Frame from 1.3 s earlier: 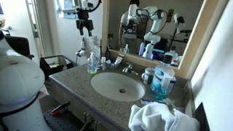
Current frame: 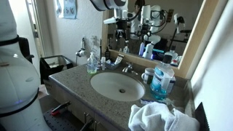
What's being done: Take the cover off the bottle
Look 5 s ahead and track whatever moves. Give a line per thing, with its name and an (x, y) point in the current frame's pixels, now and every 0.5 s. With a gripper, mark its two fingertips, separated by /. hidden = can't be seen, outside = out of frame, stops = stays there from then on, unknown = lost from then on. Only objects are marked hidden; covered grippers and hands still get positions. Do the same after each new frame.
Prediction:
black bottle cap: (167, 59) (167, 59) (167, 59) (167, 59) (167, 59) (169, 54) (171, 48) (172, 42) (170, 37) (164, 37) (152, 38)
gripper: (126, 46)/(119, 45) (144, 49)/(138, 47) (156, 55)/(151, 51) (164, 56)/(161, 52) (167, 57)/(164, 53) (168, 59)/(166, 57) (171, 58)/(169, 56) (171, 51)/(170, 50) (171, 47)/(169, 46) (164, 47)/(163, 46) (154, 46)/(153, 45)

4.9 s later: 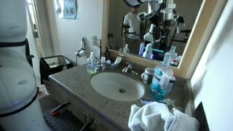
black bottle cap: (157, 36) (139, 42) (126, 62) (125, 77) (132, 87) (136, 95) (140, 99) (141, 102) stops
gripper: (157, 46)/(156, 45) (140, 51)/(140, 50) (122, 65)/(124, 64) (124, 78)/(128, 76) (131, 88)/(135, 85) (136, 96)/(139, 93) (140, 100)/(143, 96) (140, 103)/(144, 99) (138, 104)/(144, 97) (141, 99)/(147, 91) (145, 86)/(149, 80)

